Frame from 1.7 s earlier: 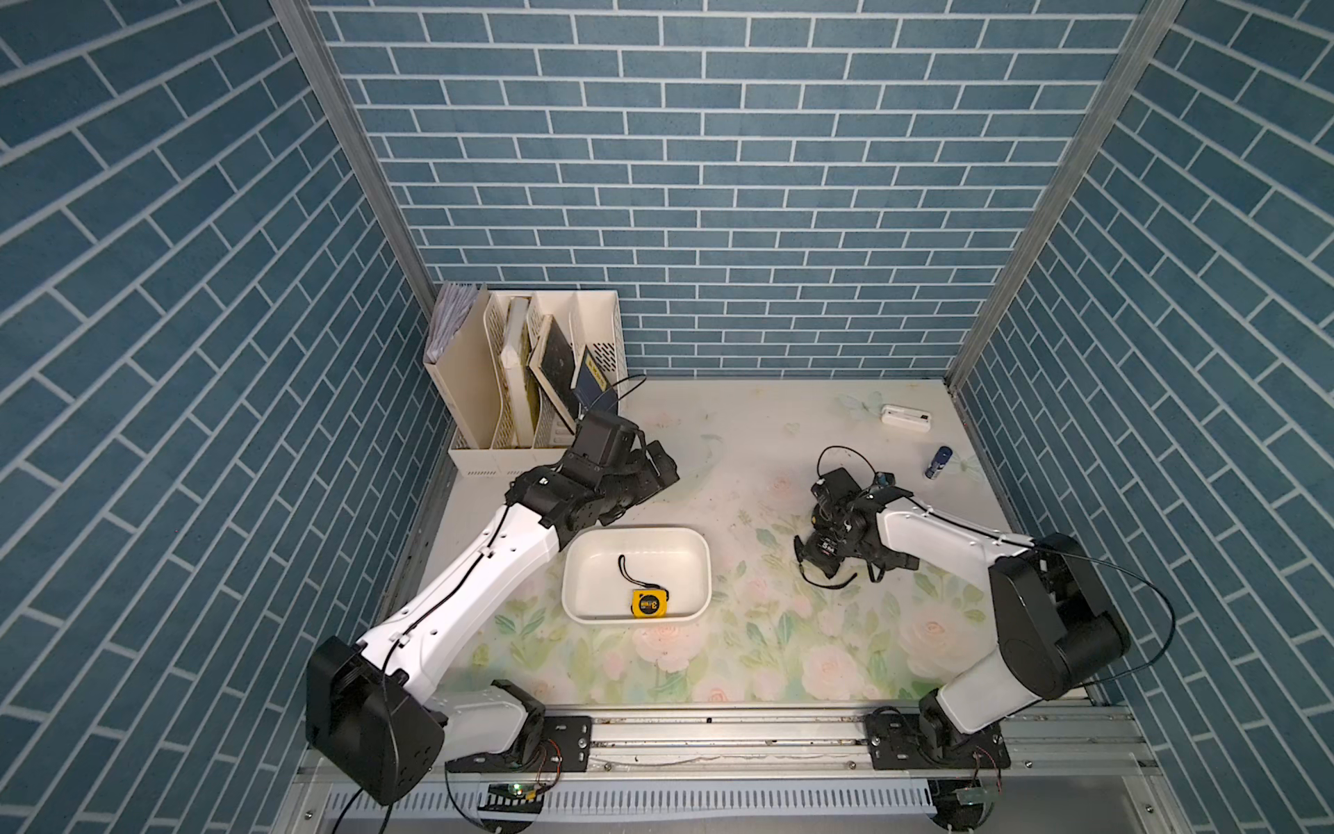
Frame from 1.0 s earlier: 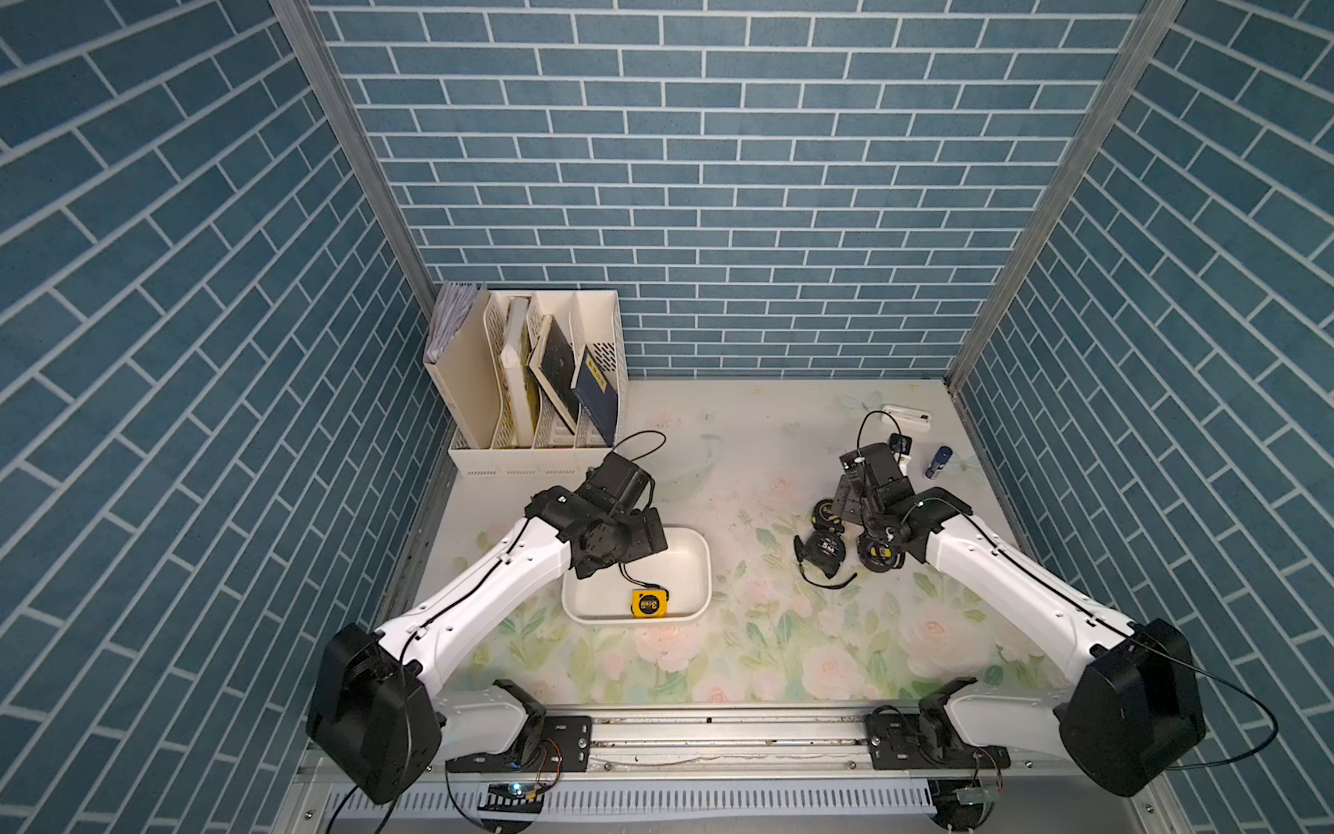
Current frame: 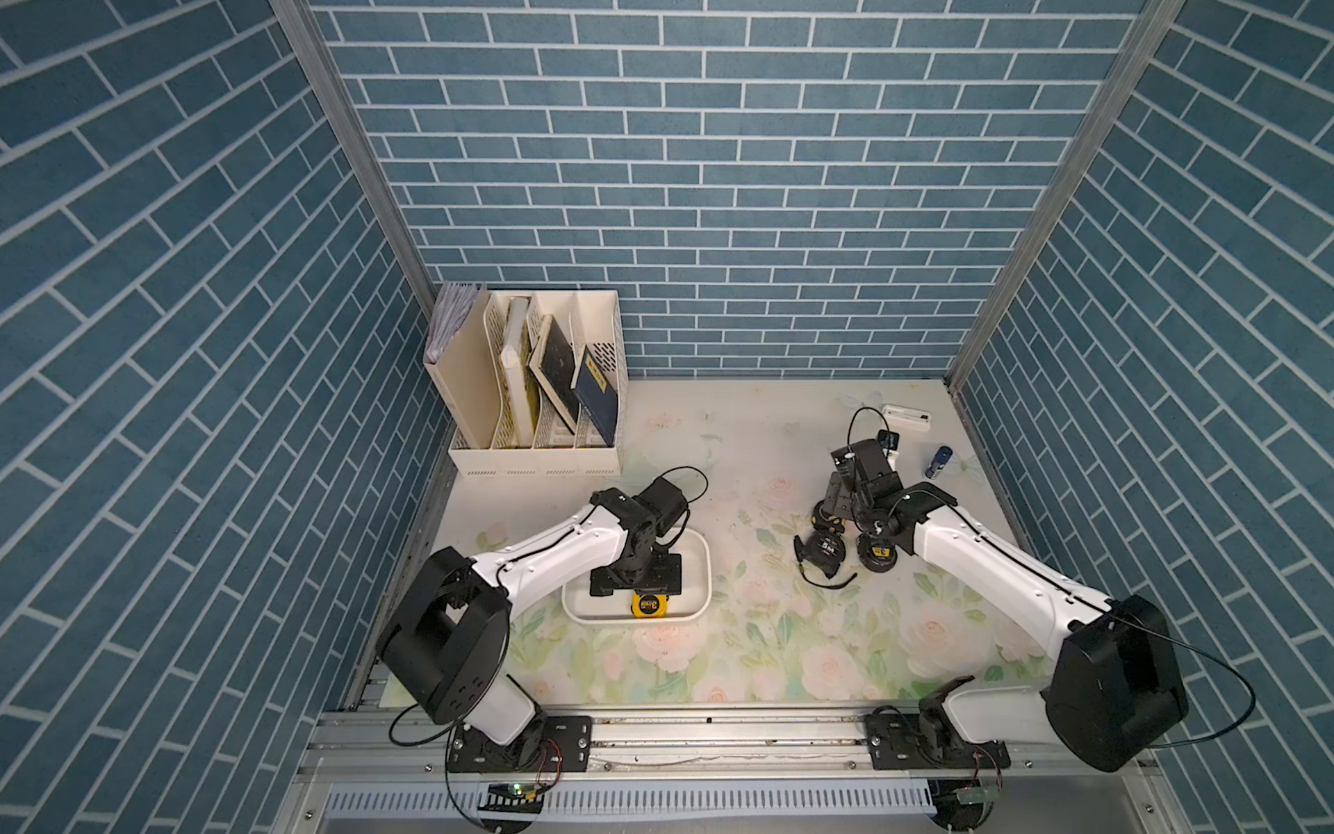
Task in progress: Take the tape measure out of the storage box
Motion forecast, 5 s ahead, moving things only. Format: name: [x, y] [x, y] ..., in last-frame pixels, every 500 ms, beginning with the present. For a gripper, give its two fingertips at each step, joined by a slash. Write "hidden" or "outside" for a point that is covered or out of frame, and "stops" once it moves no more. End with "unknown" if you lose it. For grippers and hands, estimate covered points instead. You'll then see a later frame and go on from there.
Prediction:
yellow tape measure: [650, 603] [650, 603] [650, 603] [650, 603] [653, 583] [671, 516] [700, 483] [710, 475] stops
left gripper: [677, 584]/[596, 588] [681, 592]/[601, 593] [684, 598]/[605, 597] [675, 600]/[622, 598] [672, 580]/[634, 578] [686, 507]/[654, 514] [708, 469]/[685, 487] [716, 460]/[697, 483] stops
right gripper: [830, 500]/[896, 509] [830, 500]/[896, 509] [831, 500]/[898, 510] [832, 500]/[898, 511] [832, 500]/[898, 511] [816, 521]/[844, 501] [776, 530]/[767, 498] [752, 525]/[734, 493] [718, 493]/[731, 472] [707, 481]/[727, 460] [708, 478]/[724, 459]

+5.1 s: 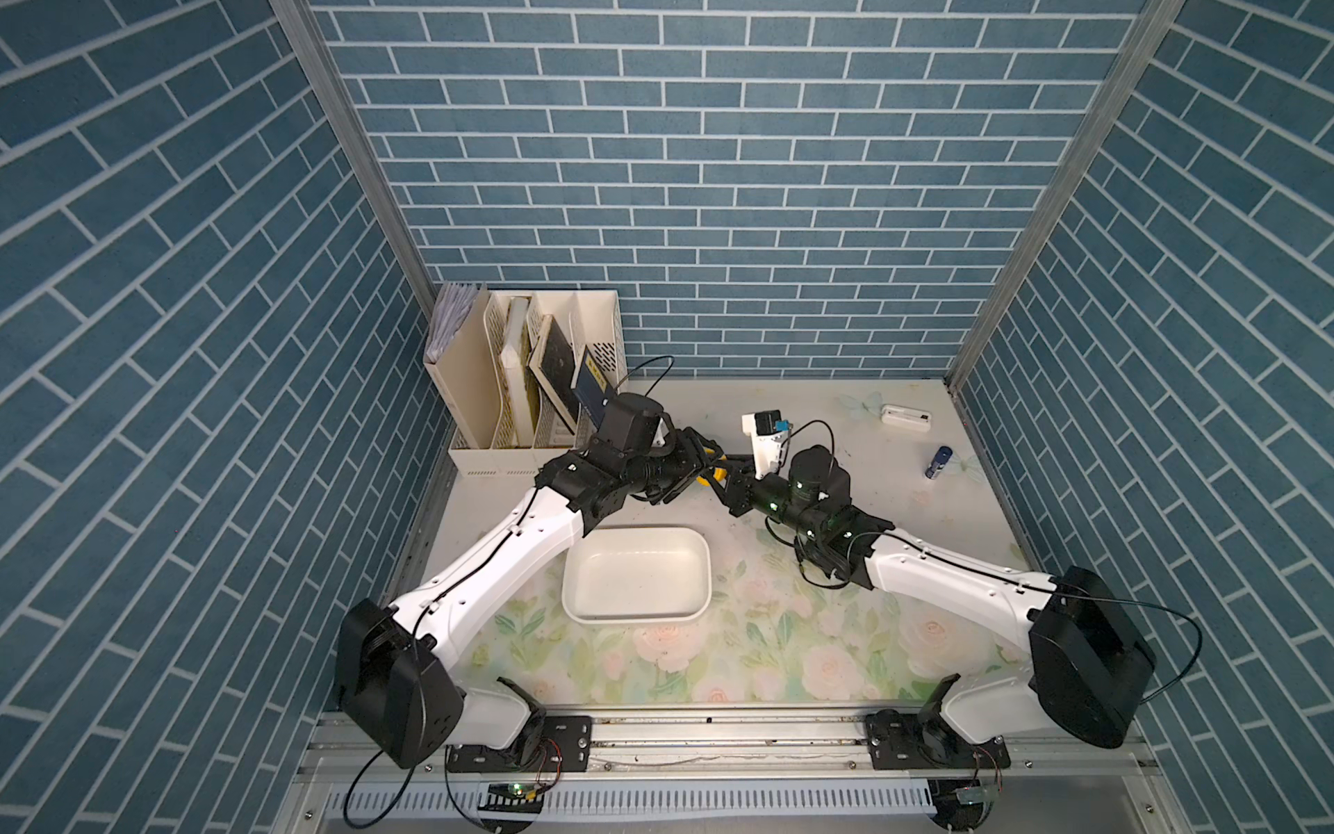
yellow tape measure: [715, 473] [730, 482] [796, 527] [812, 588] [816, 609] stops
left gripper: [717, 455]/[696, 480] [721, 442]/[673, 493] [702, 440]/[651, 489] [693, 445]/[641, 491] [690, 450]/[638, 495] [688, 455]/[636, 498] [688, 455]/[636, 498] [688, 455]/[636, 498] [661, 484]/[607, 523] [625, 461]/[540, 475] [595, 482]/[516, 492]
right gripper: [709, 477]/[723, 459] [724, 487]/[738, 468] [788, 533]/[804, 516] [805, 592]/[820, 574] [810, 611]/[825, 594] [812, 614]/[826, 595] [822, 613]/[833, 582] [846, 592]/[859, 550] [836, 525]/[850, 490] [857, 463]/[919, 467] [876, 482]/[947, 484]

